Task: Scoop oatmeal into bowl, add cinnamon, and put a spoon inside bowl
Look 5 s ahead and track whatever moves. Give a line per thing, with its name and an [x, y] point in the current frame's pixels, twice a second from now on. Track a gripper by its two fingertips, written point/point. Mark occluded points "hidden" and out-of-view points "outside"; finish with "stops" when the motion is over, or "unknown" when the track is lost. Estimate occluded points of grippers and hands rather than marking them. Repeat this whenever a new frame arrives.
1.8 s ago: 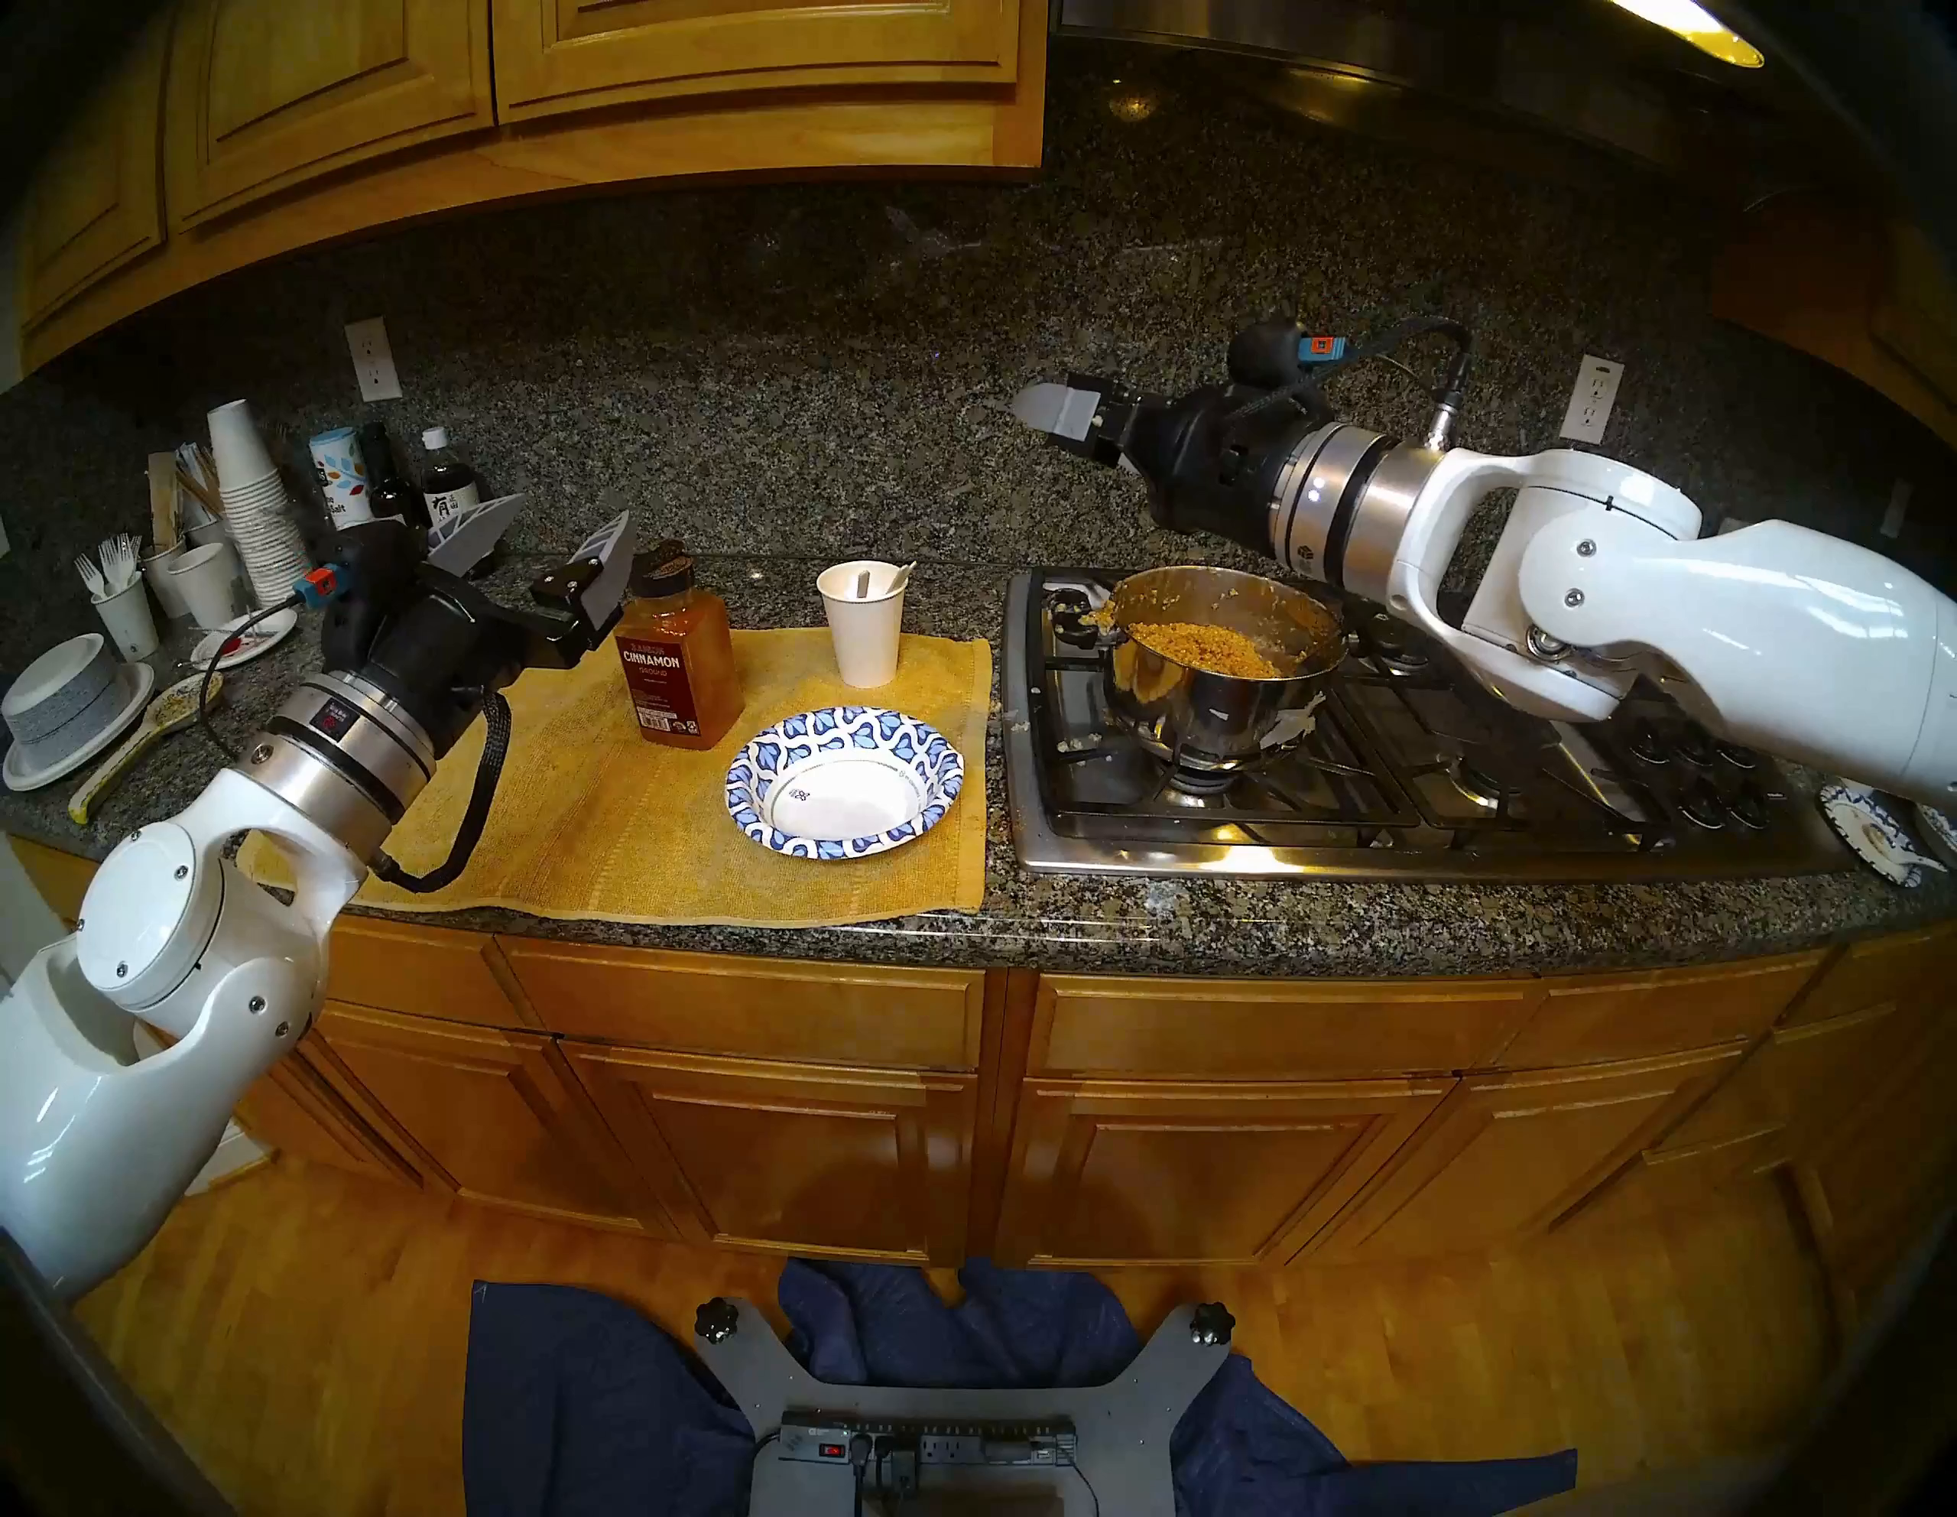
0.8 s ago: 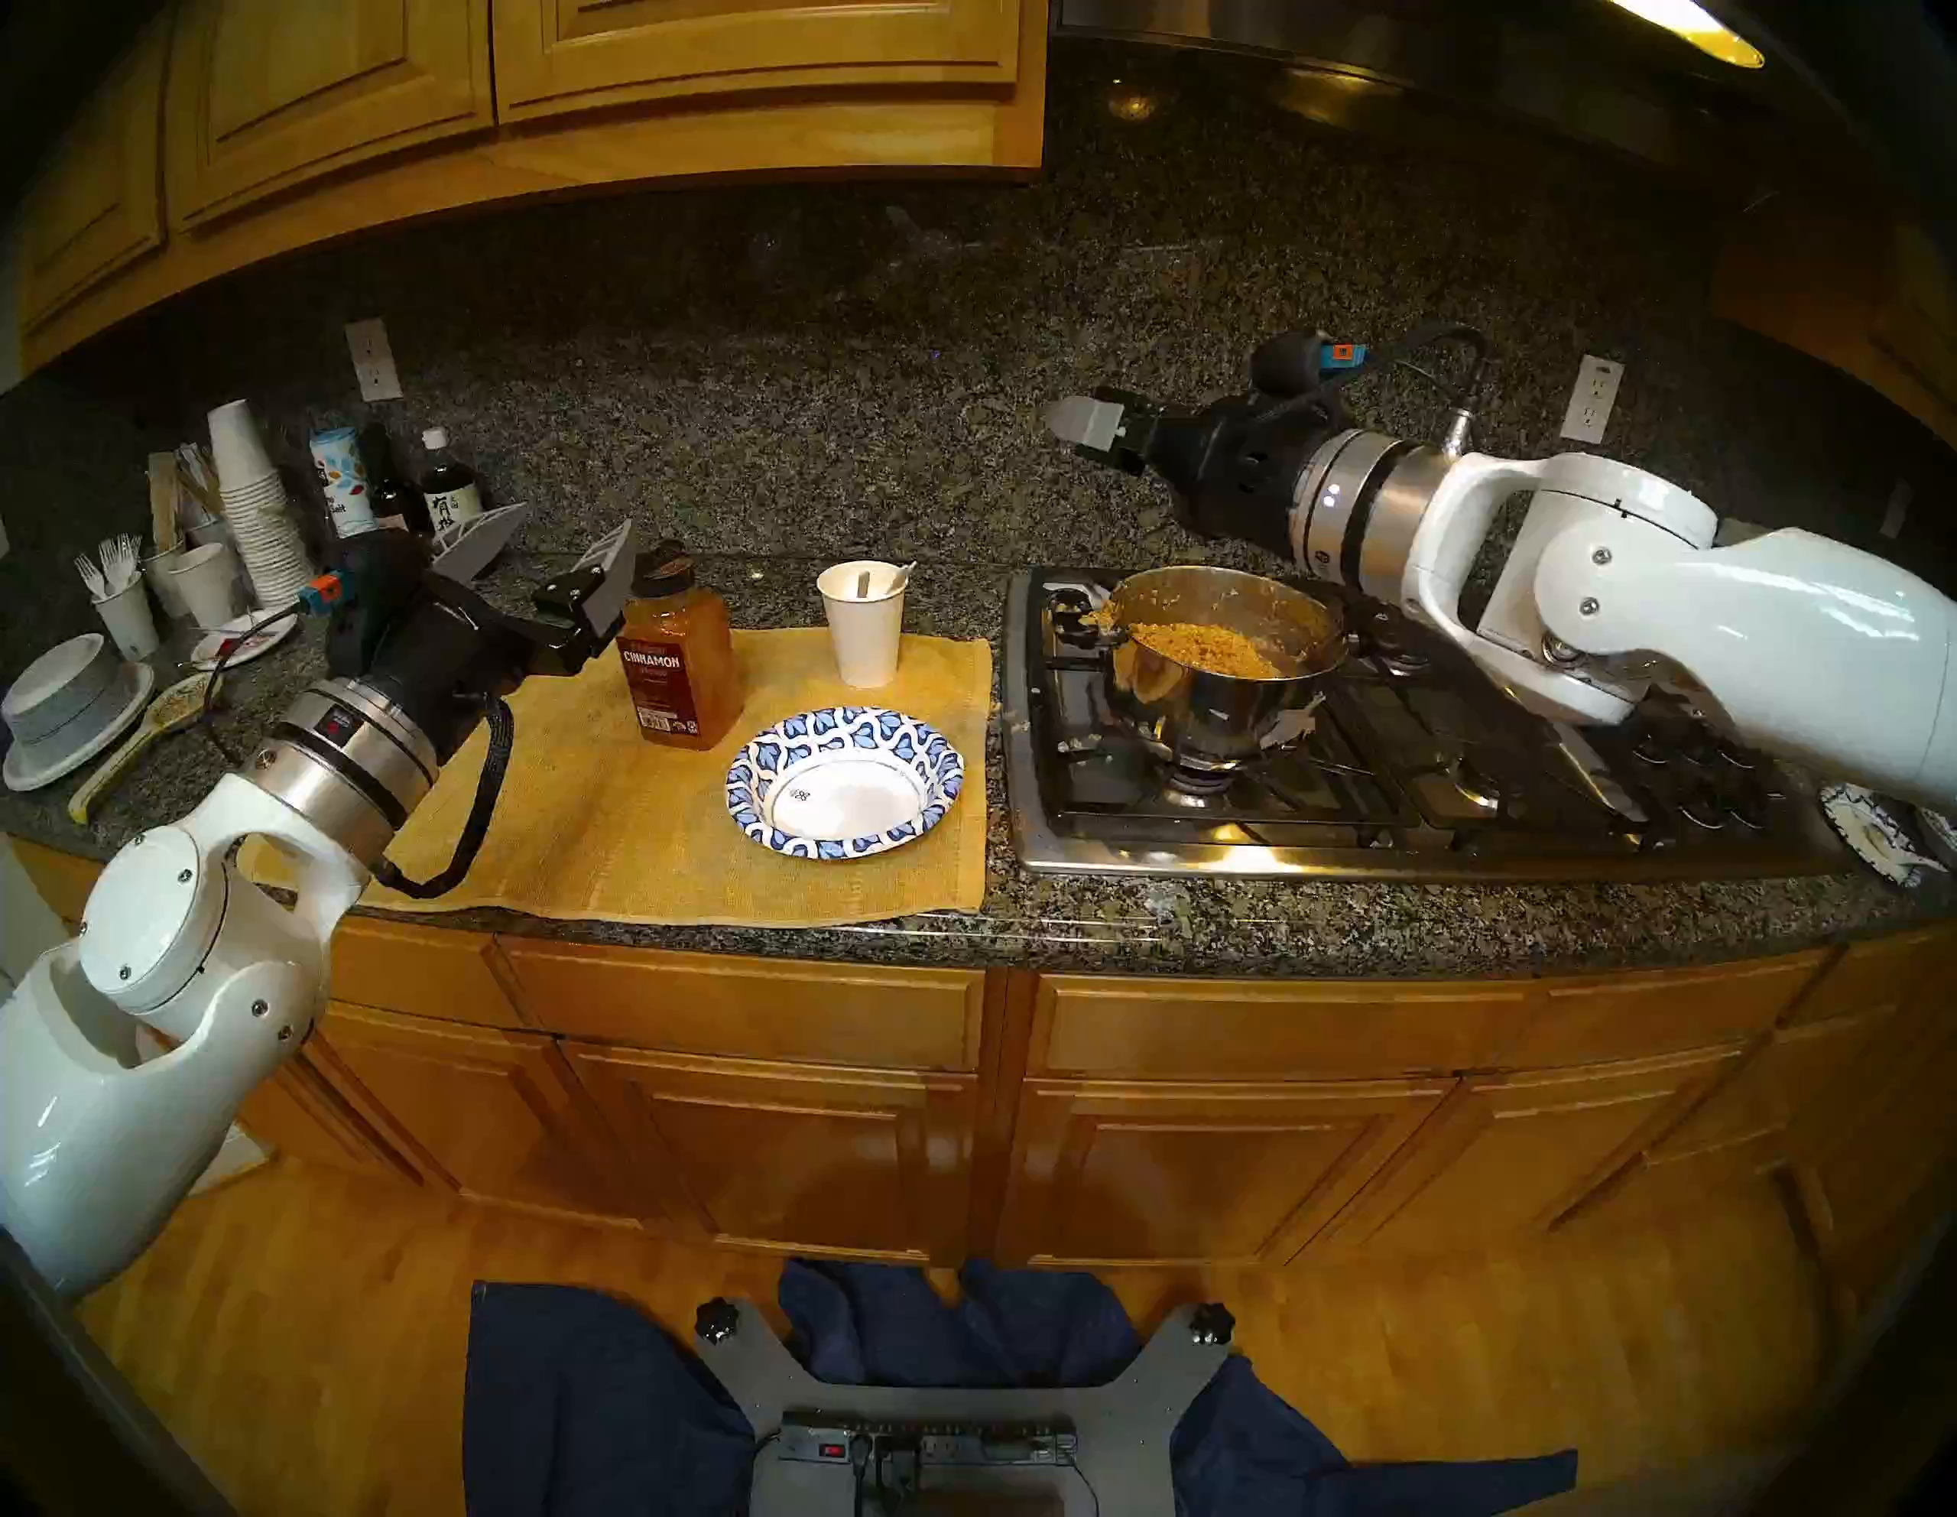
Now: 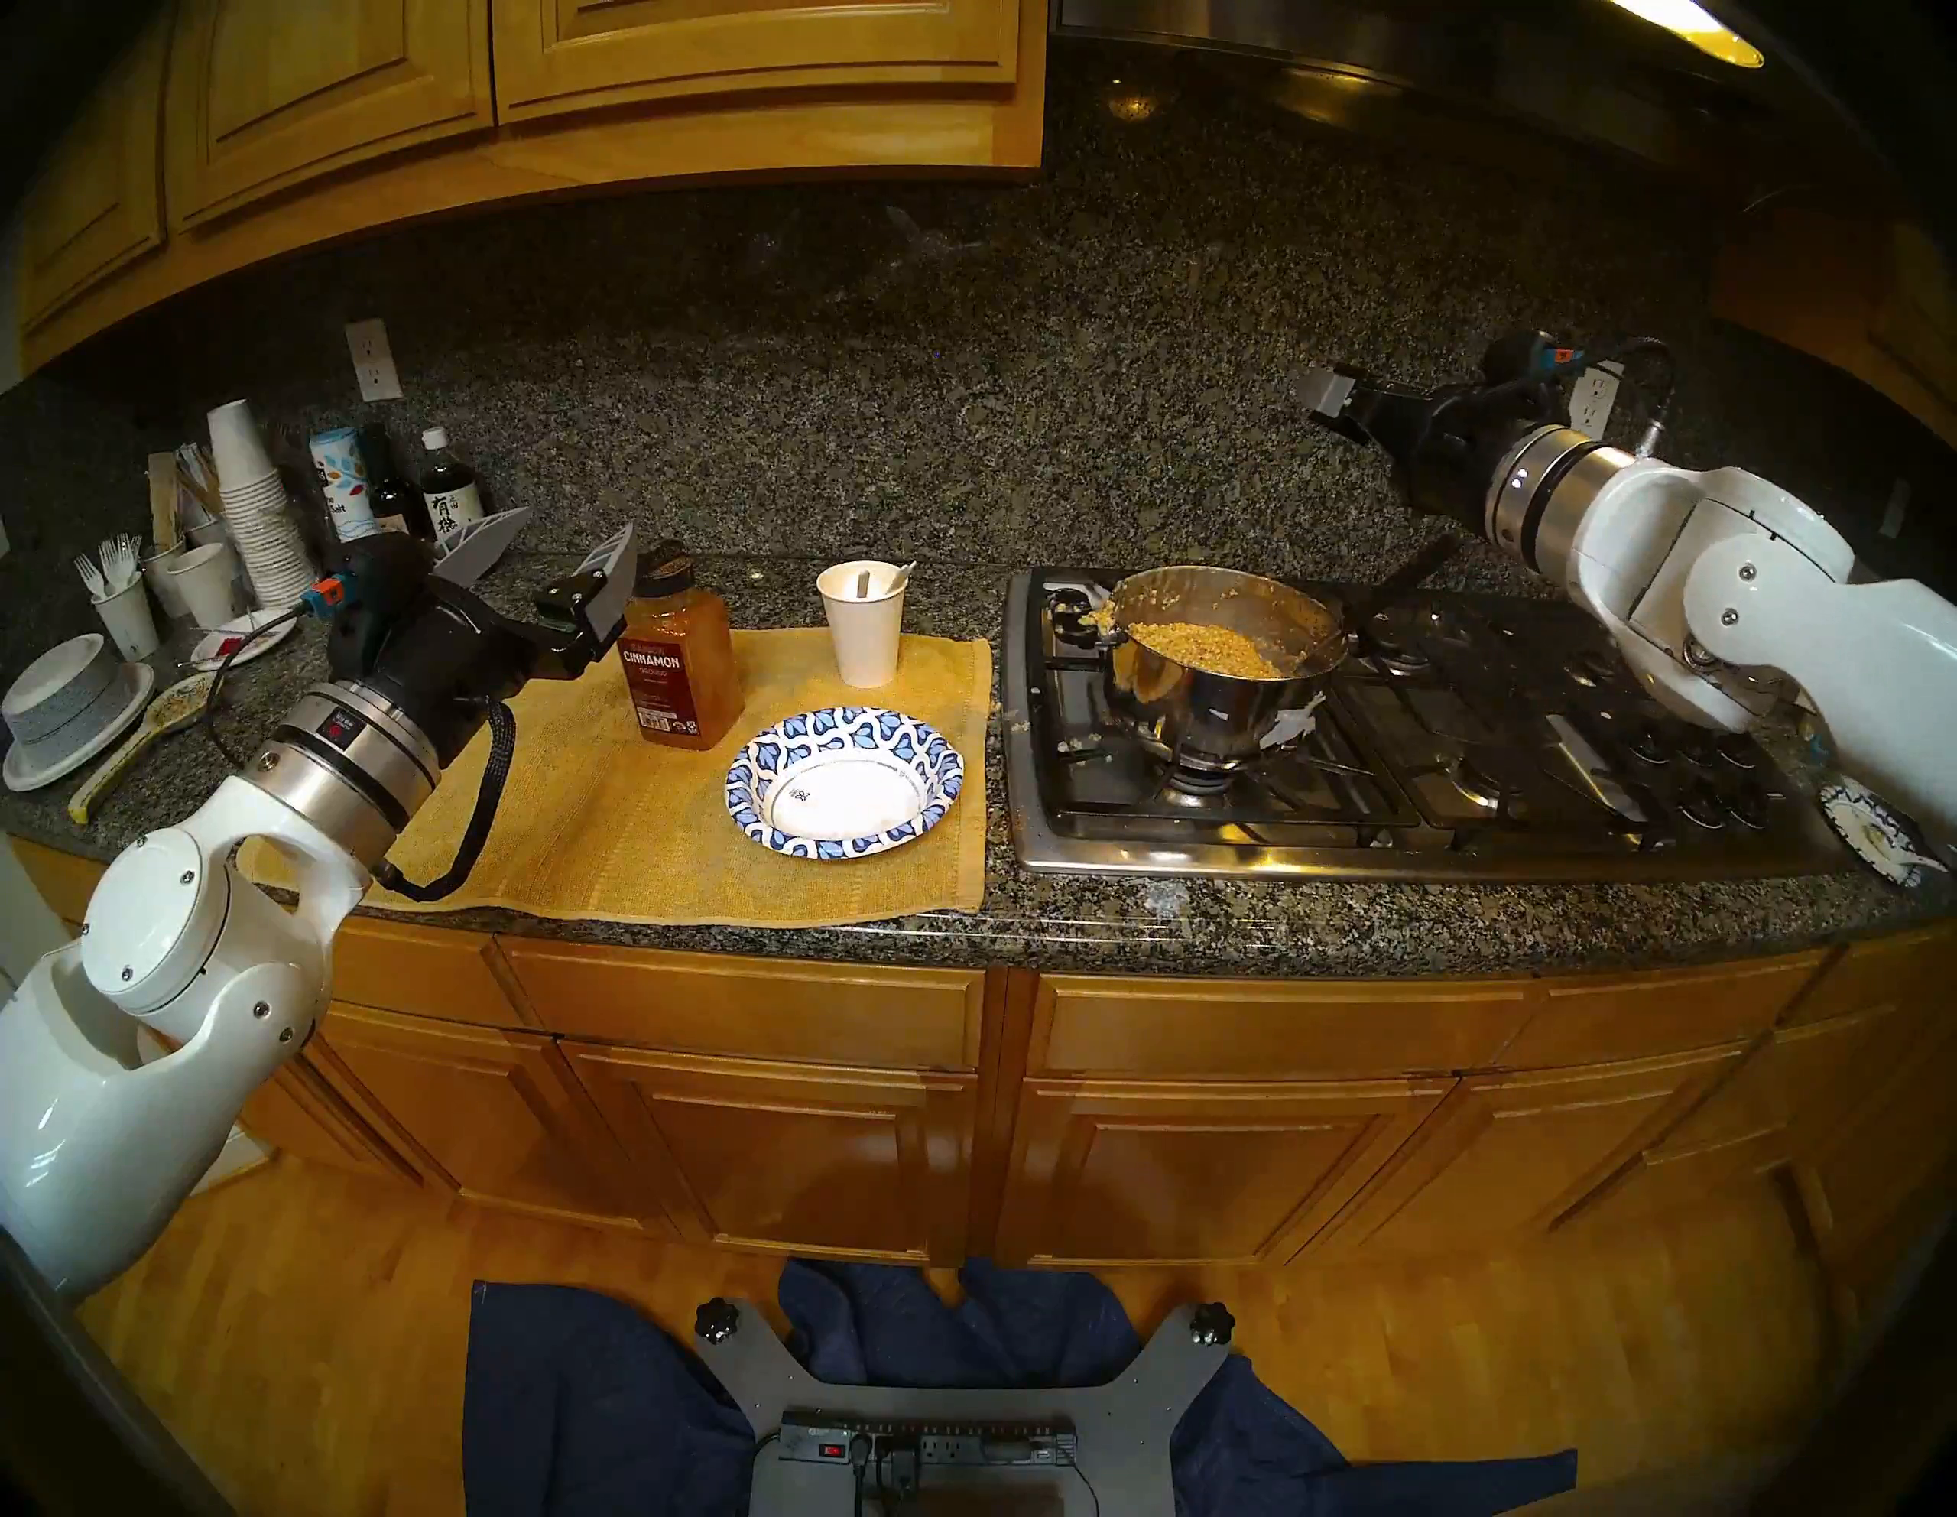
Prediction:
robot's right gripper: [1419, 436]/[1344, 395] [1493, 465]/[1413, 422] [1485, 511]/[1399, 471] [1517, 552]/[1425, 512] [1505, 606]/[1411, 569] [1470, 597]/[1382, 571] [1440, 579]/[1356, 565] [1416, 576]/[1346, 564] [1405, 591]/[1381, 587] [1394, 571]/[1379, 569] [1381, 557]/[1369, 553]

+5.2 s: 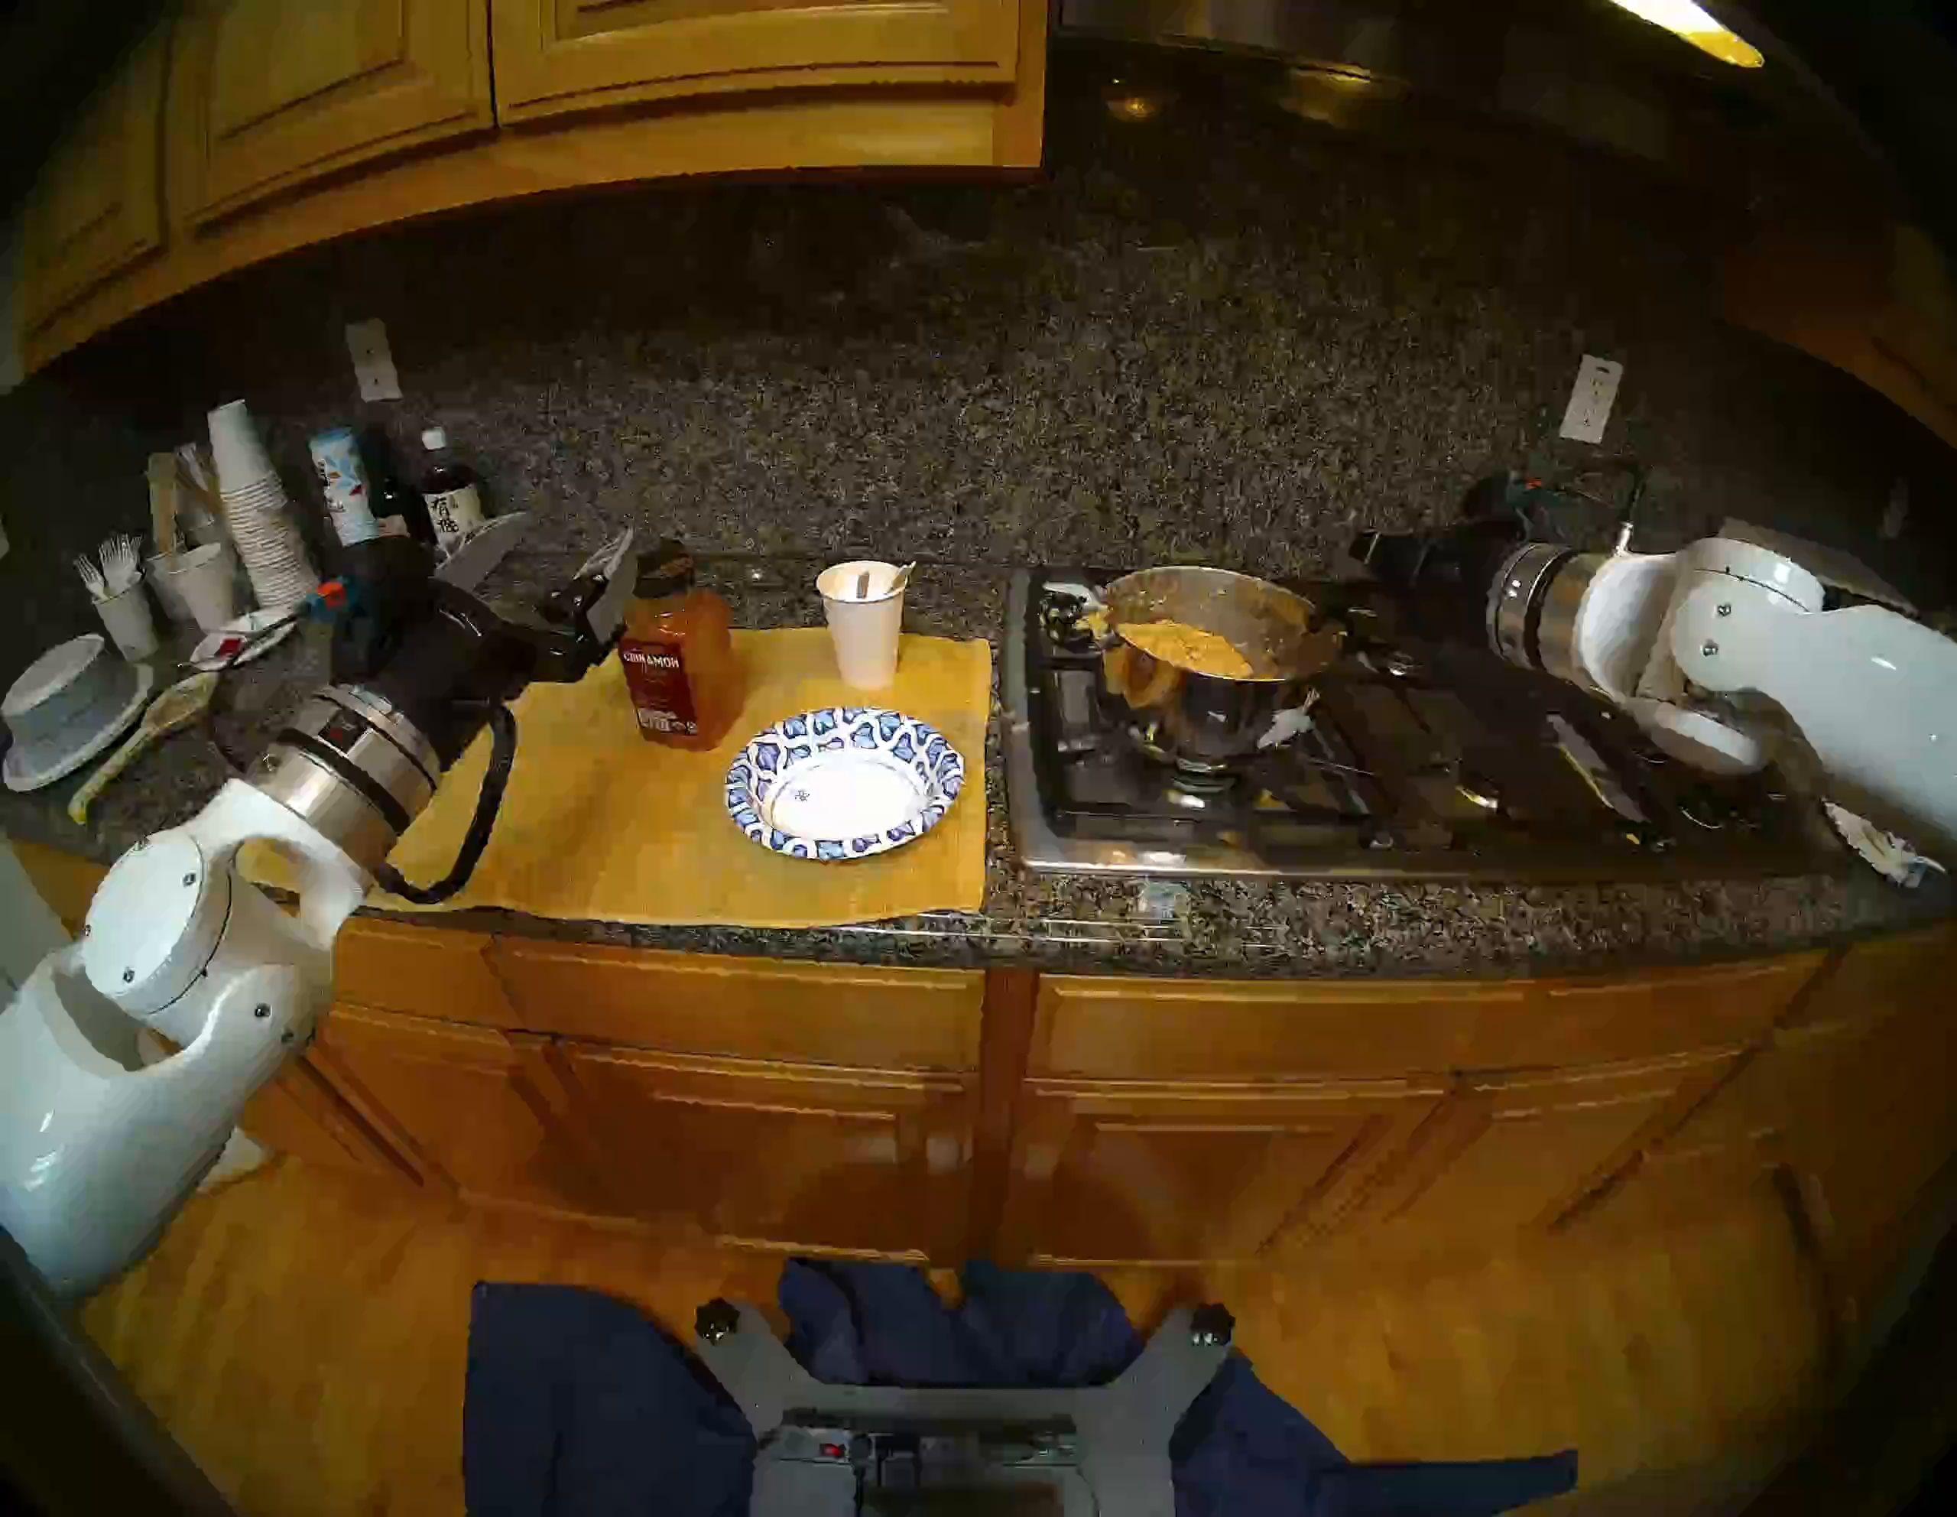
metal serving spoon with black handle: [1342, 612] [1339, 612] [1331, 607] [1322, 603] [1310, 600] [1287, 603] [1297, 615] stops
robot's right gripper: [1378, 571]/[1368, 566] [1396, 579]/[1388, 572] [1431, 567]/[1425, 558] [1441, 548]/[1437, 537] [1422, 501]/[1419, 491] [1379, 512]/[1375, 505] [1390, 538]/[1385, 533] [1394, 551]/[1346, 504] [1387, 582]/[1330, 542] [1383, 611]/[1328, 586] [1360, 598]/[1338, 589]

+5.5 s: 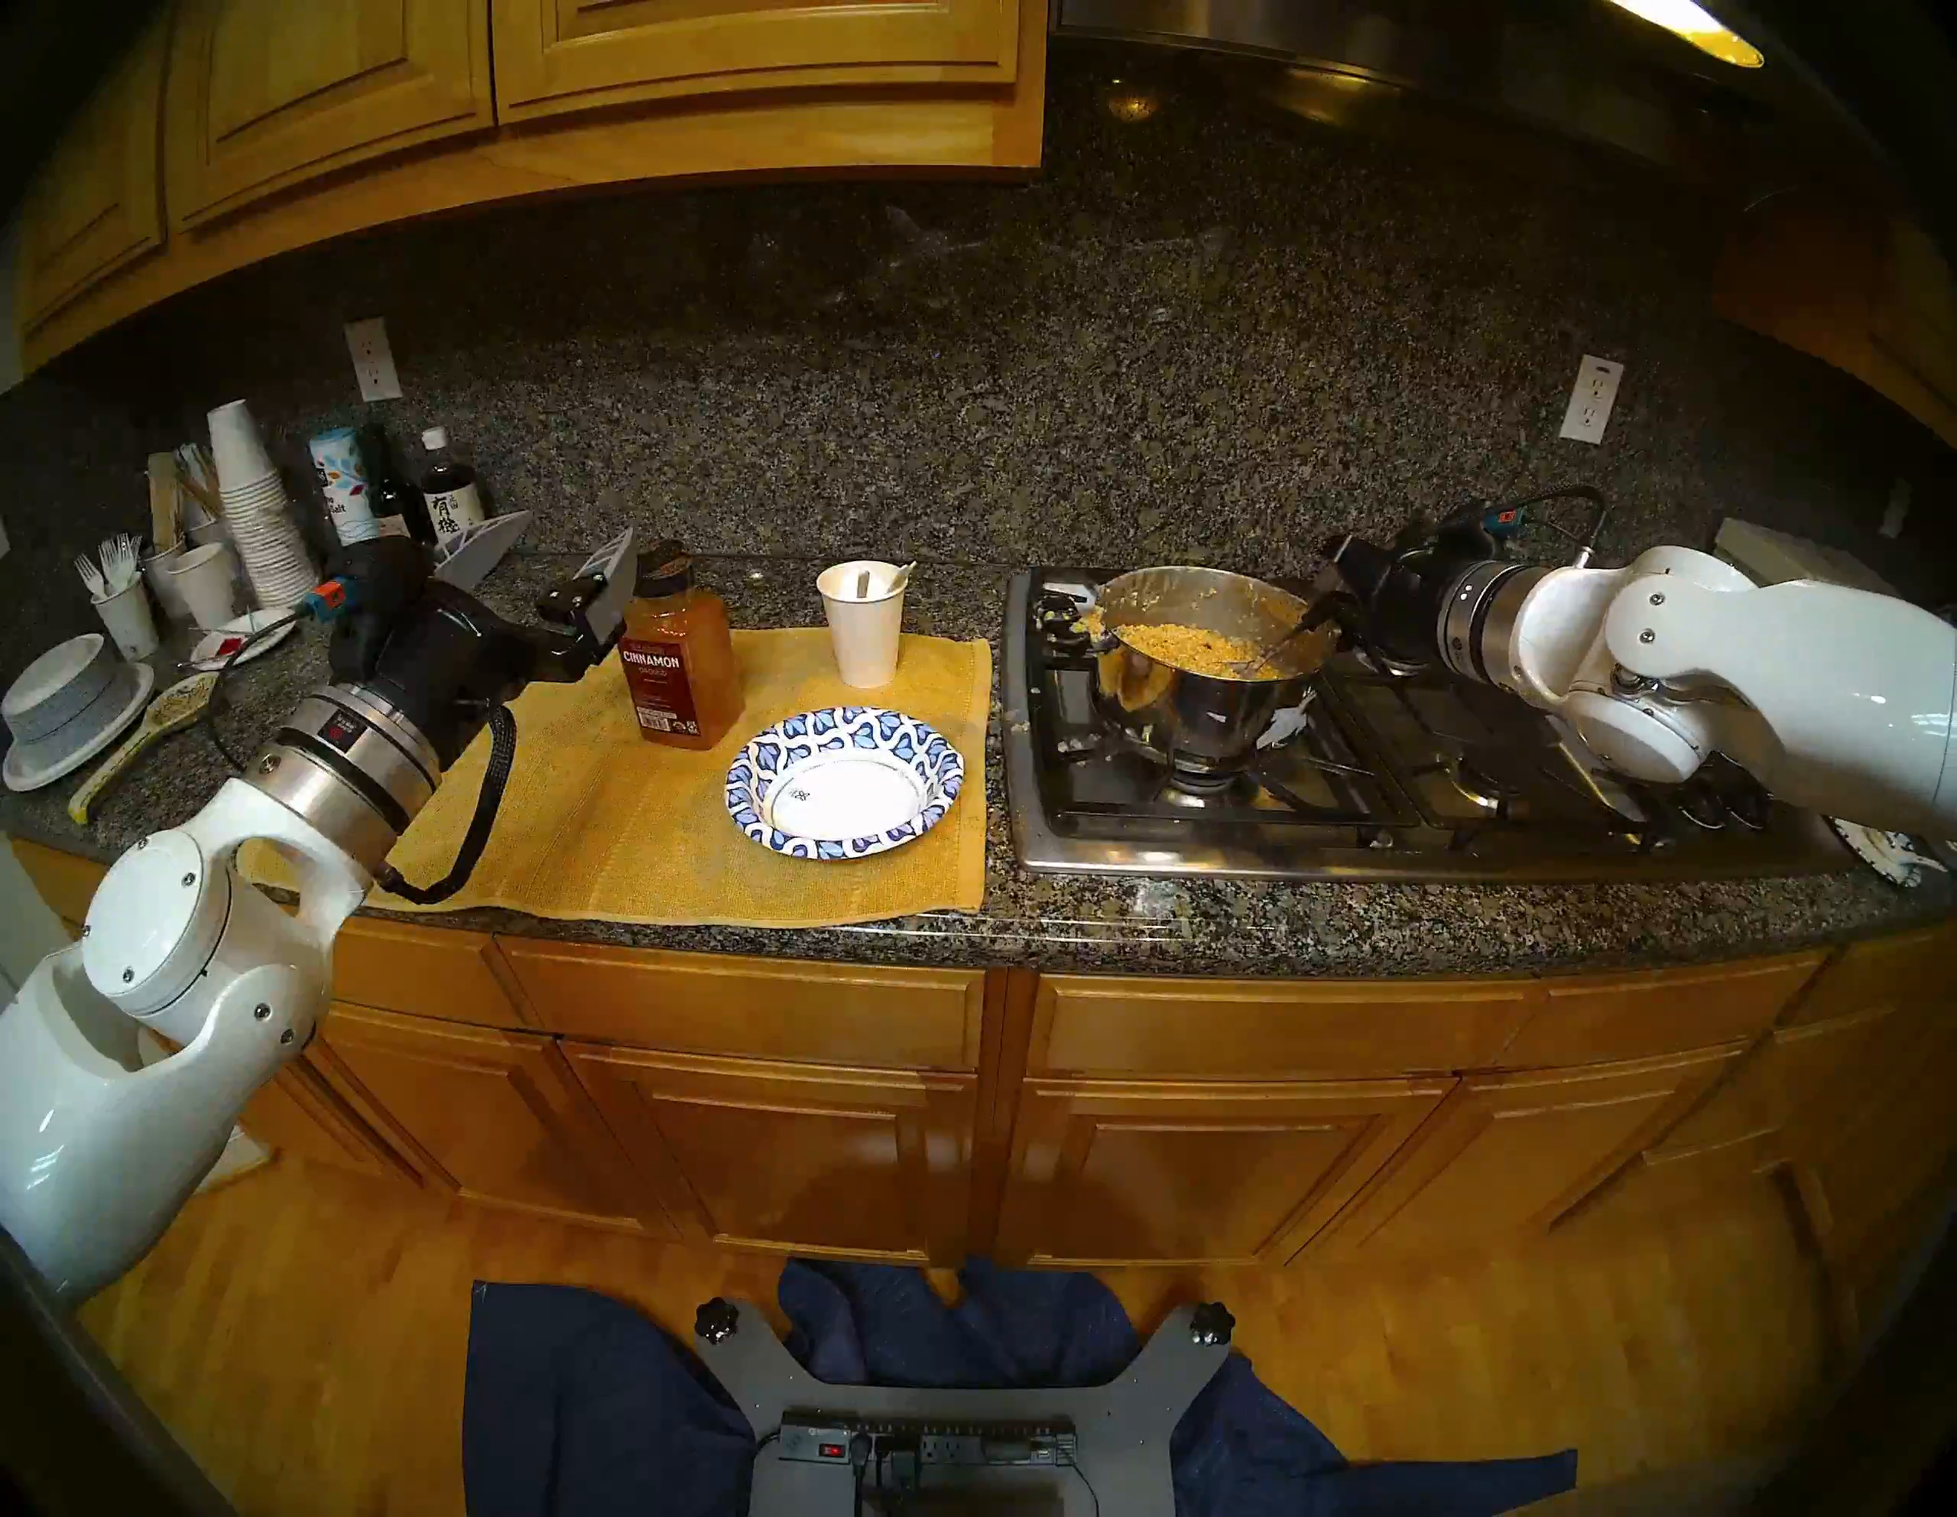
metal serving spoon with black handle: [1300, 627] [1307, 623] [1310, 615] [1301, 580] [1292, 572] stops
robot's right gripper: [1353, 591]/[1348, 586] [1376, 566]/[1371, 561] [1402, 539]/[1398, 533] [1401, 499]/[1398, 493] [1393, 501]/[1390, 496] [1393, 497]/[1391, 492] [1399, 498]/[1398, 493] [1396, 494]/[1394, 489] [1393, 485]/[1391, 479] [1394, 485]/[1392, 479] [1399, 499]/[1397, 493]

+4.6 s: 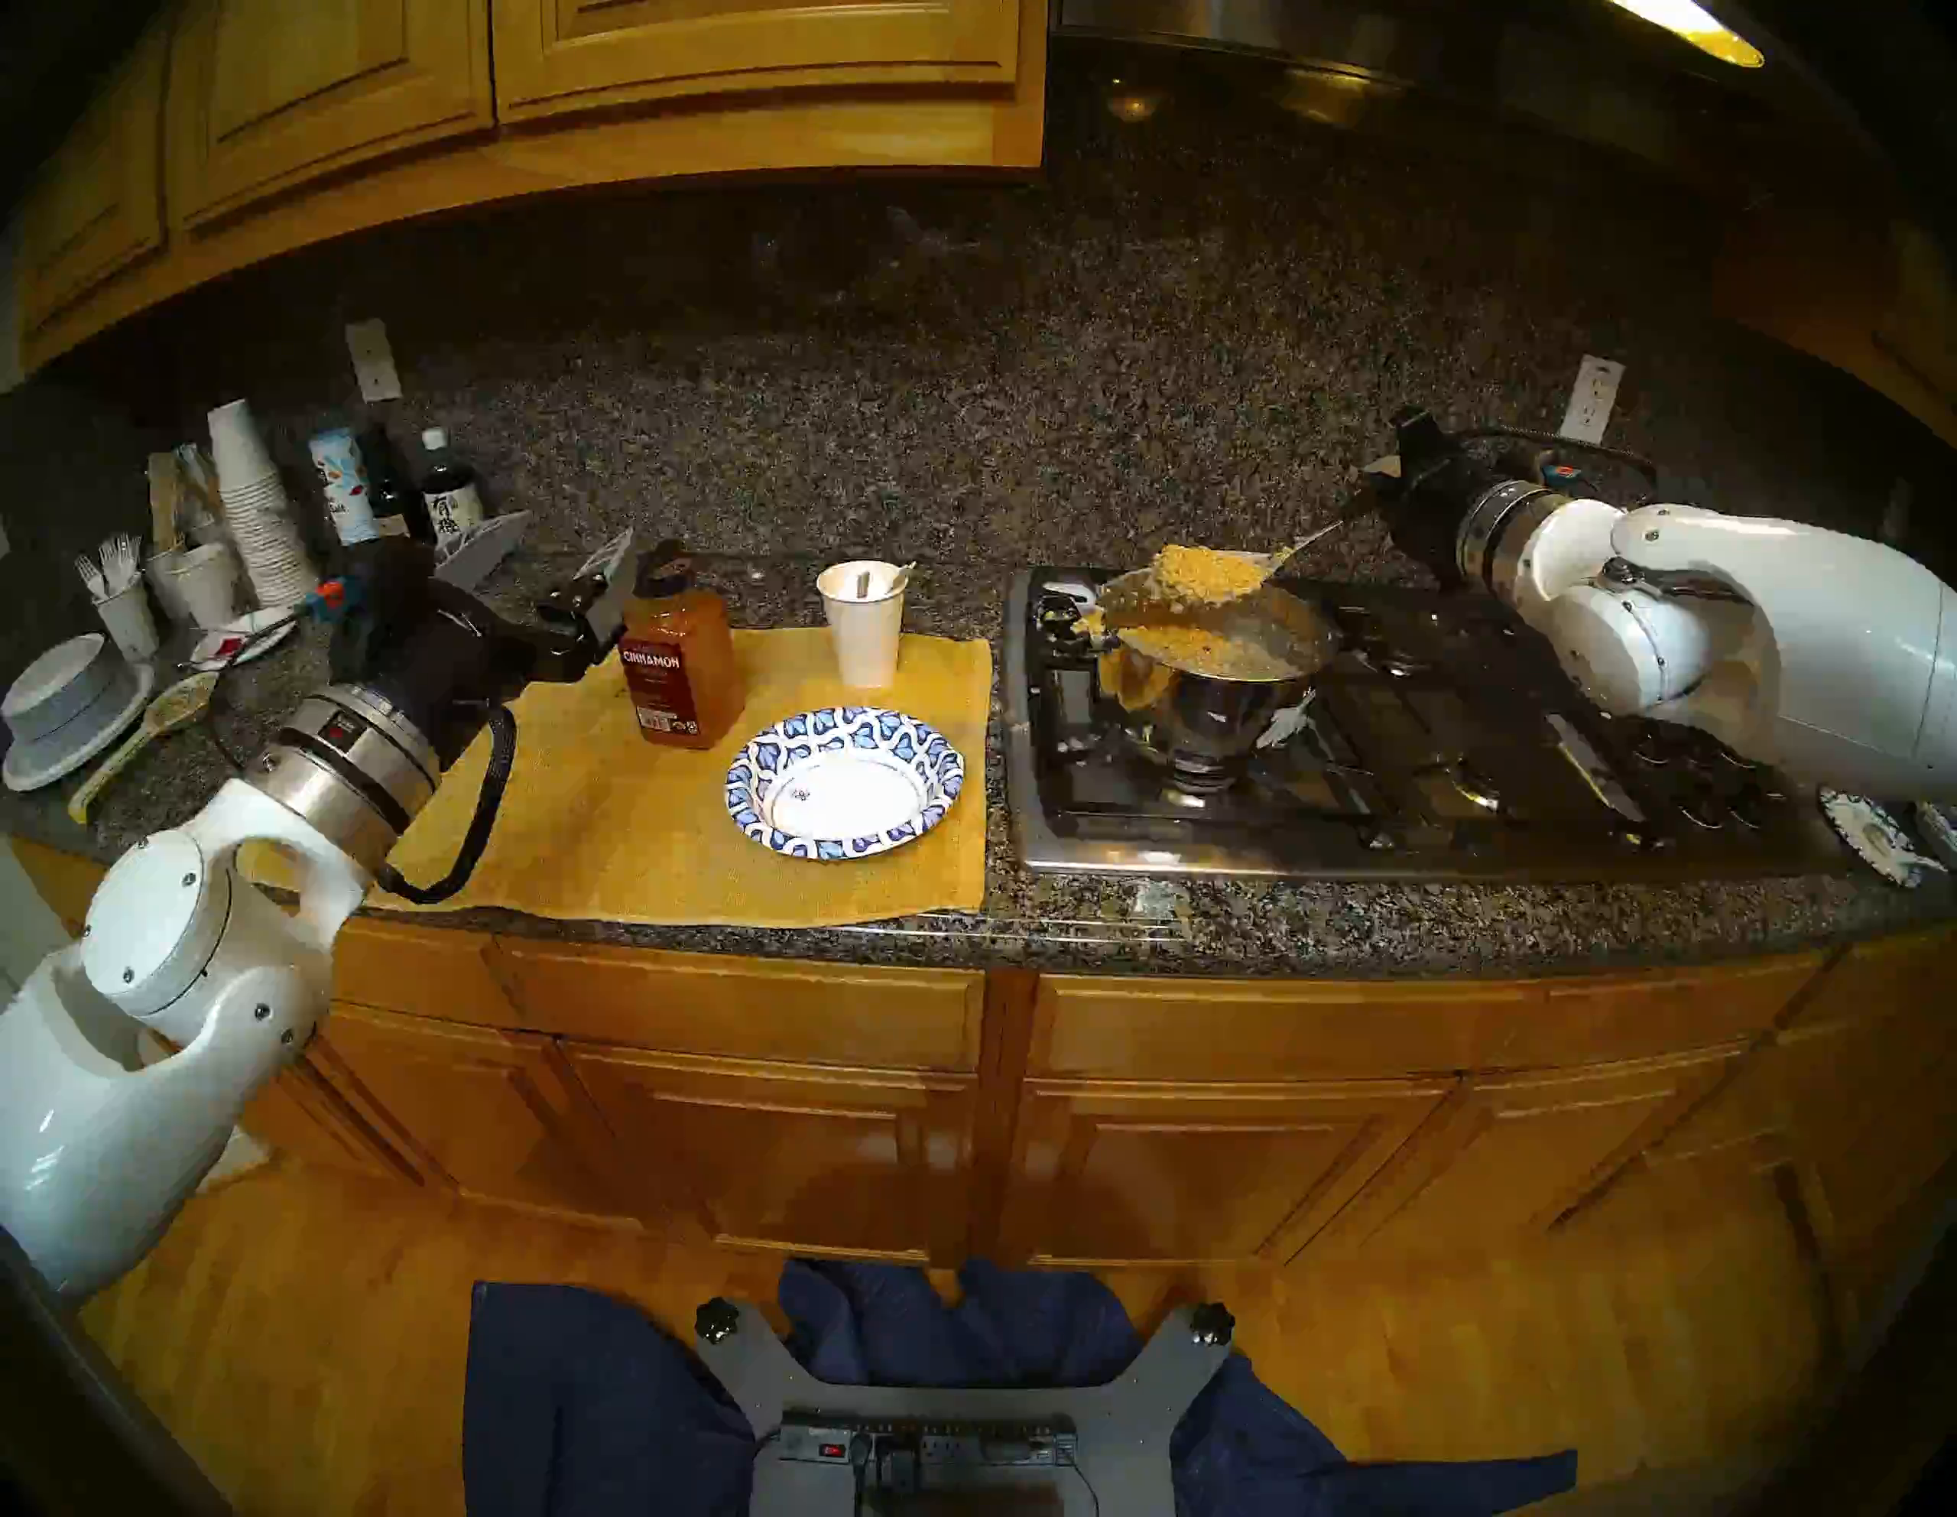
metal serving spoon with black handle: [1284, 547] [1293, 560] [1287, 560] [1279, 556] [1235, 530] [1146, 500] [1062, 504] [977, 508] [929, 527] [934, 567] [933, 603]
robot's right gripper: [1395, 486]/[1393, 480] [1398, 502]/[1396, 496] [1393, 501]/[1391, 495] [1389, 500]/[1388, 494] [1358, 460]/[1356, 454] [1234, 410]/[1232, 404] [1143, 372]/[1140, 366] [1061, 361]/[1057, 356] [1023, 425]/[1019, 420] [1032, 461]/[1028, 456] [1027, 499]/[1023, 495]

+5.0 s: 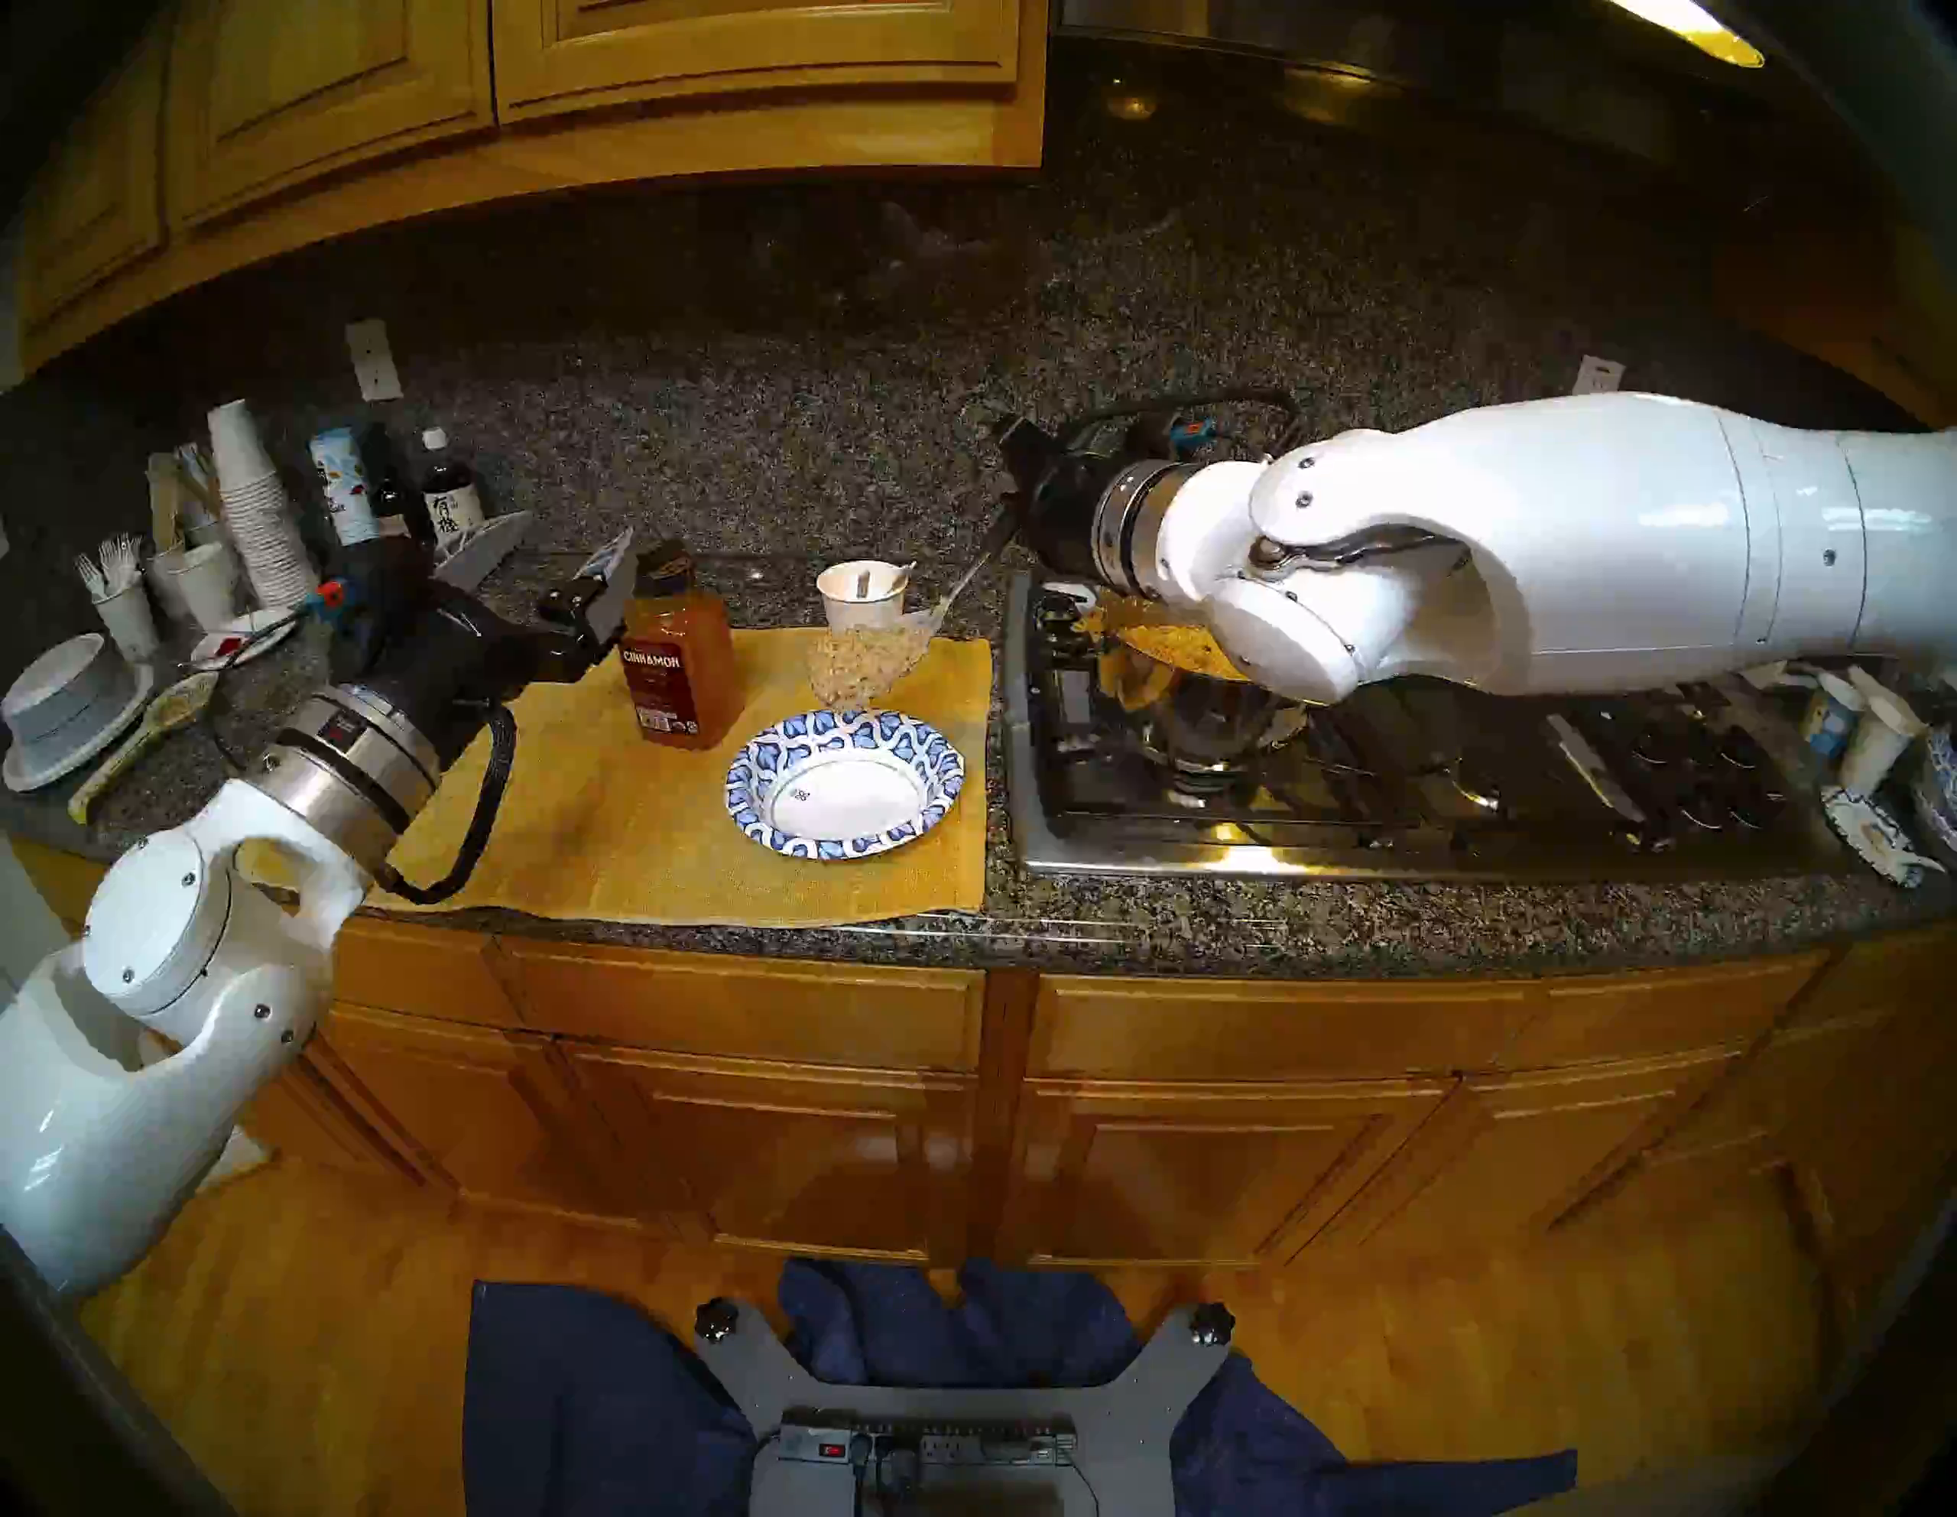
metal serving spoon with black handle: [933, 603] [924, 633] [920, 642] [908, 647] [898, 656] [884, 670] [872, 670] [856, 666] [838, 684] [822, 687] [821, 700]
robot's right gripper: [1027, 499]/[1023, 495] [1014, 522]/[1009, 517] [990, 528]/[986, 525] [955, 532]/[950, 530] [947, 540]/[941, 539] [912, 557]/[907, 557] [884, 544]/[878, 546] [849, 565]/[844, 568] [821, 611]/[817, 616] [781, 609]/[777, 615] [791, 643]/[787, 648]

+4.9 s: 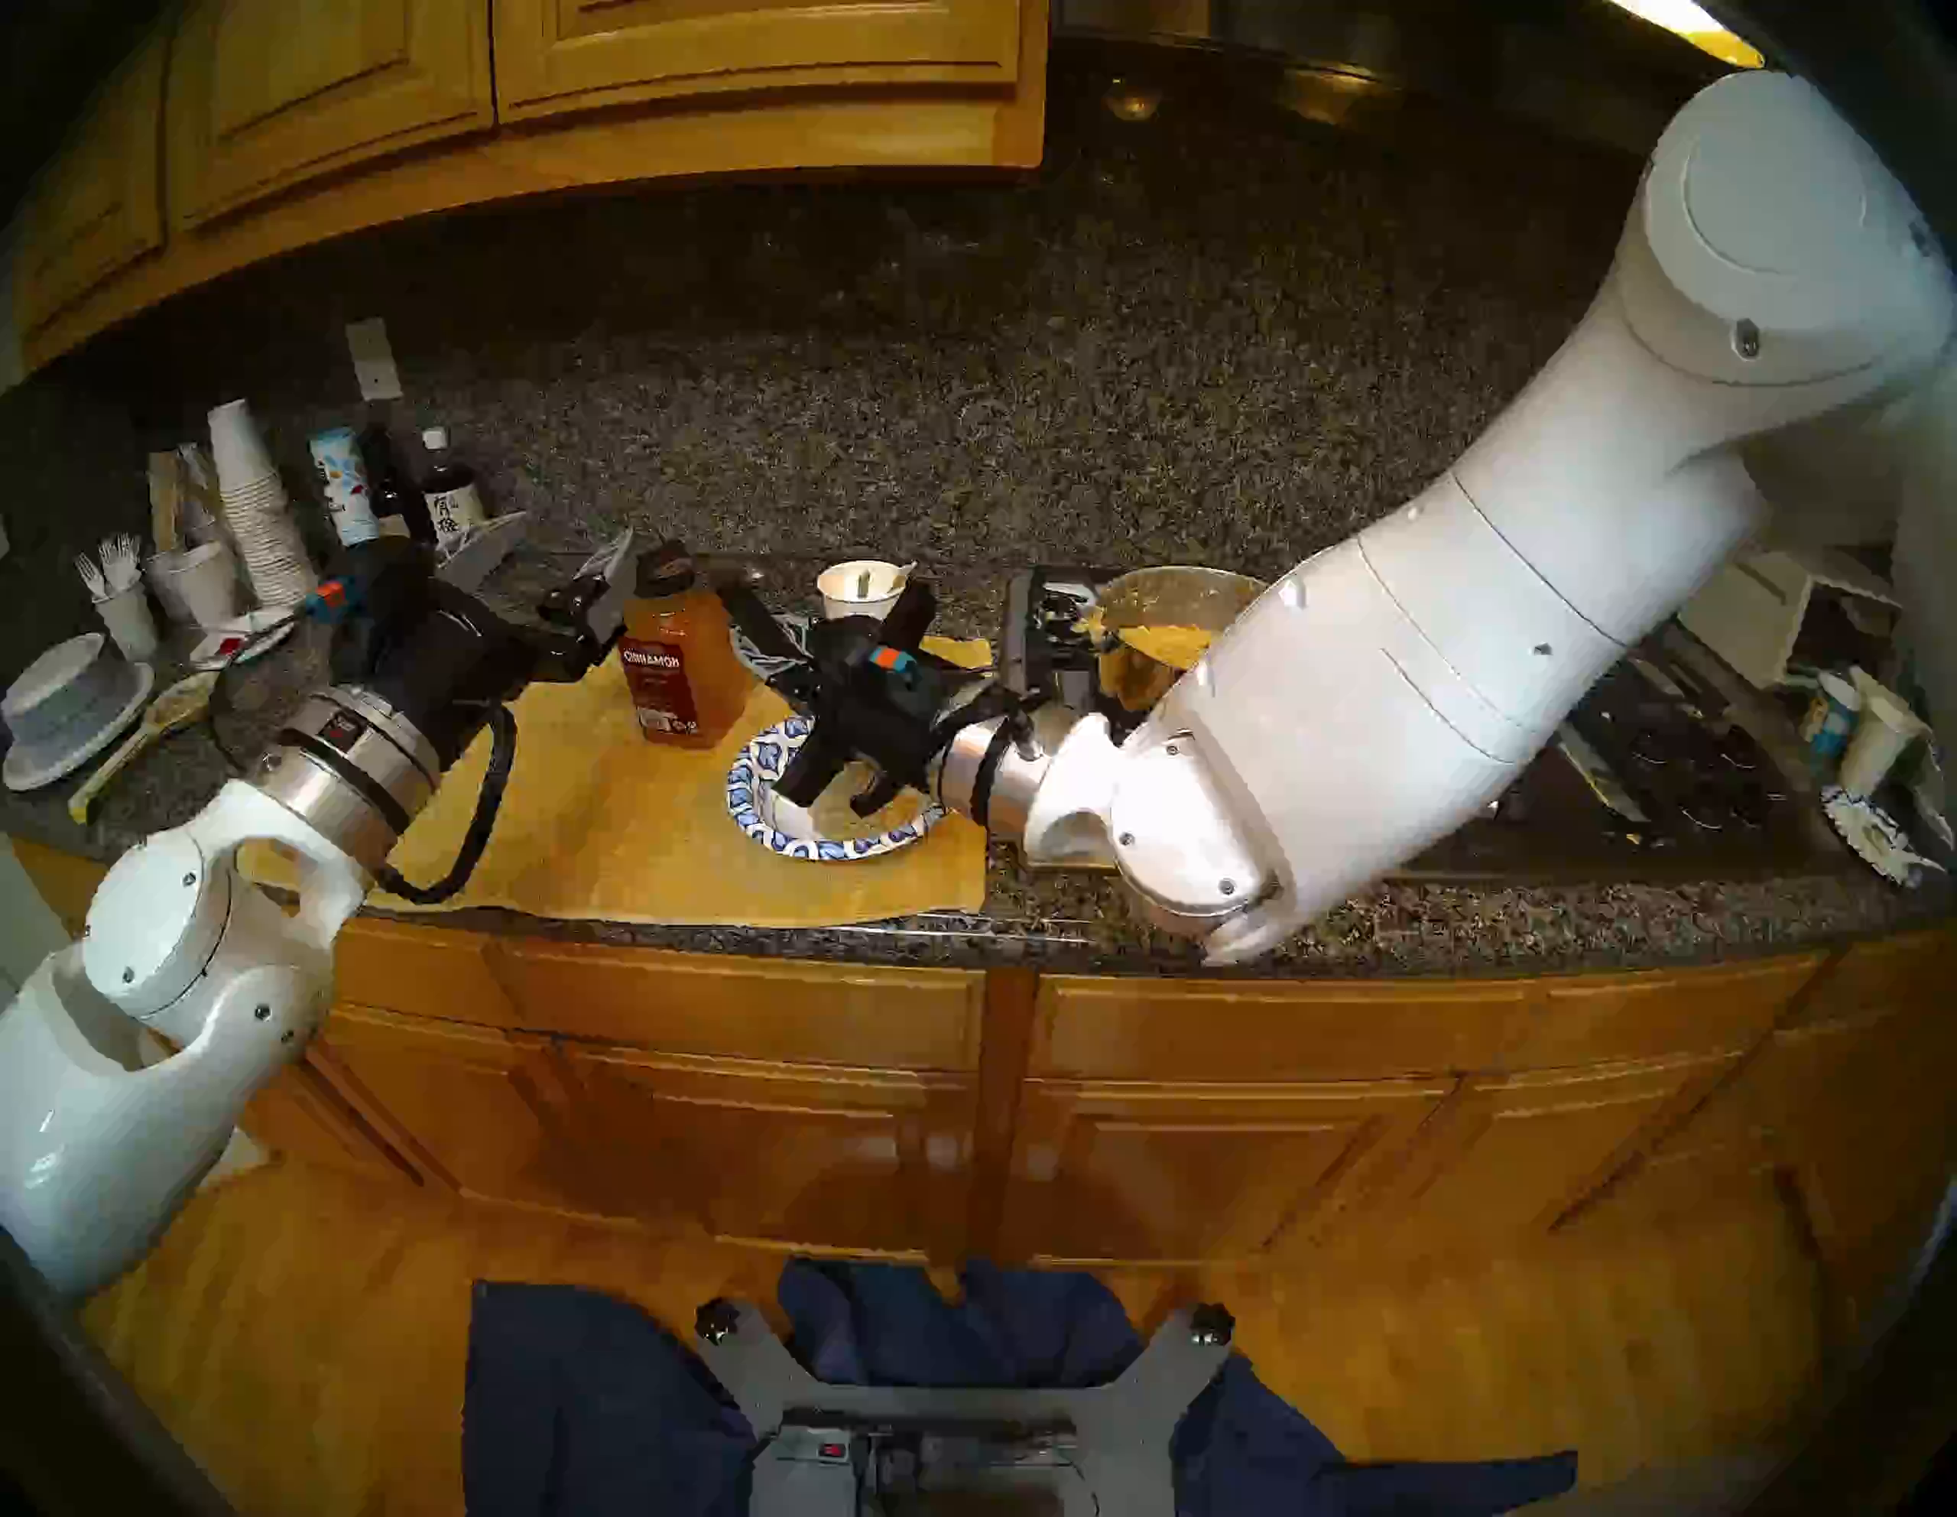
metal serving spoon with black handle: [813, 716] [850, 636] [853, 639] [851, 665] [849, 692] [847, 708] [847, 682] [870, 623] [914, 580] [942, 581] [954, 544]
robot's right gripper: [784, 654]/[780, 660] [825, 577]/[821, 581] [830, 568]/[827, 573] [829, 628]/[826, 633] [831, 650]/[827, 655] [834, 640]/[831, 645] [832, 606]/[828, 611] [864, 551]/[859, 555] [938, 481]/[934, 482] [1000, 501]/[996, 500] [1057, 443]/[1053, 440]

